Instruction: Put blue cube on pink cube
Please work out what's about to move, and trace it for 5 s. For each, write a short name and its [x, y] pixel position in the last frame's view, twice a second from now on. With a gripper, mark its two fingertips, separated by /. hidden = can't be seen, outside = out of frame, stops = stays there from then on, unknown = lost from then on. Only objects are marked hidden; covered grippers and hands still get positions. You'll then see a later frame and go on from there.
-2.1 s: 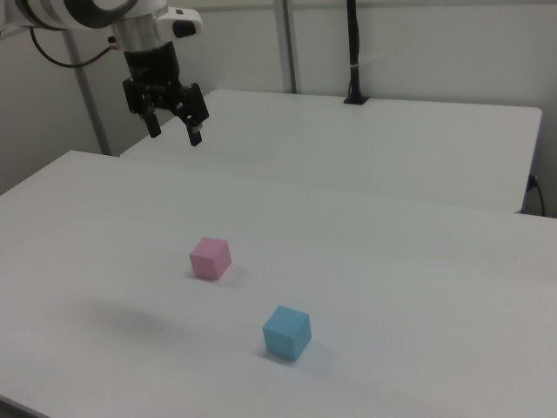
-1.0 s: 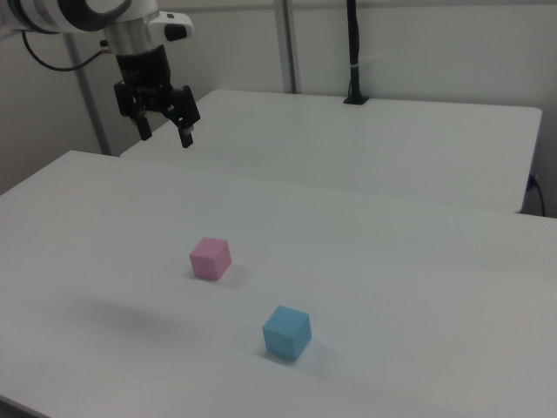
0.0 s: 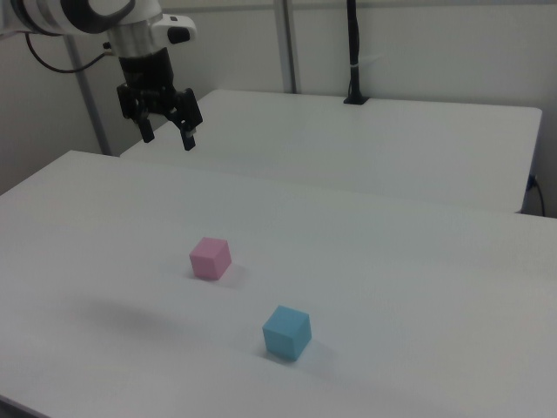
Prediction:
gripper: [190, 149]/[153, 142] [191, 148]/[154, 142] [192, 148]/[153, 142] [197, 153]/[158, 146] [196, 158]/[156, 151] [199, 158]/[159, 151] [199, 162]/[158, 155] [223, 195]/[178, 189] [264, 254]/[218, 247] [301, 304]/[255, 295] [311, 331]/[268, 320]

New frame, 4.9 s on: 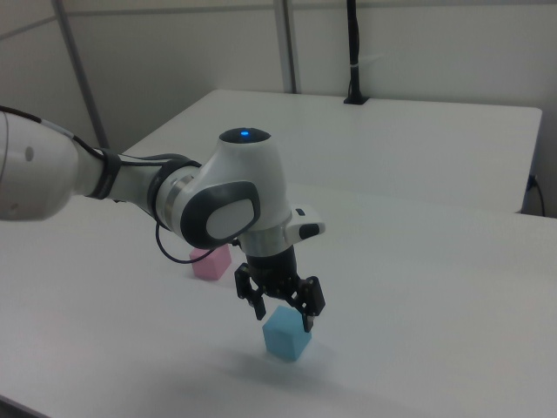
blue cube: [287, 333] [287, 332] [286, 332] [285, 332] [267, 291] [248, 251] [229, 215] [211, 205] [194, 194] [190, 194] [196, 204]
gripper: [310, 329]/[266, 318] [310, 330]/[267, 319] [306, 334]/[265, 321] [301, 334]/[275, 326] [298, 328]/[272, 320] [266, 266]/[240, 257] [243, 214]/[217, 207] [220, 196]/[194, 192] [204, 190]/[177, 187] [209, 195]/[184, 191] [209, 202]/[186, 198]

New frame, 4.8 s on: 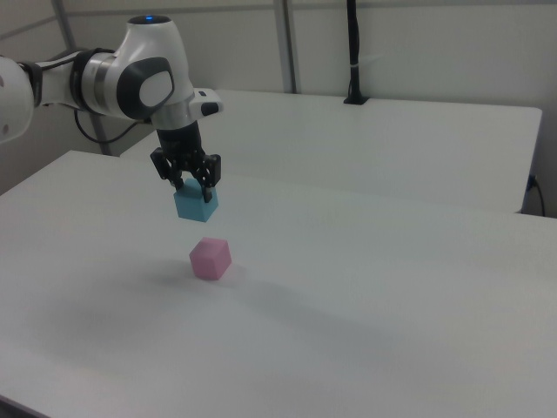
blue cube: [196, 200] [195, 211] [195, 223] [197, 229] [200, 233] [203, 237] stops
gripper: [209, 201]/[186, 197] [212, 208]/[189, 204] [208, 223]/[186, 219] [208, 228]/[186, 224] [211, 231]/[189, 228] [214, 235]/[190, 231] [220, 231]/[187, 226] [218, 210]/[184, 204] [215, 180]/[183, 170] [211, 163]/[178, 151] [223, 158]/[185, 148]

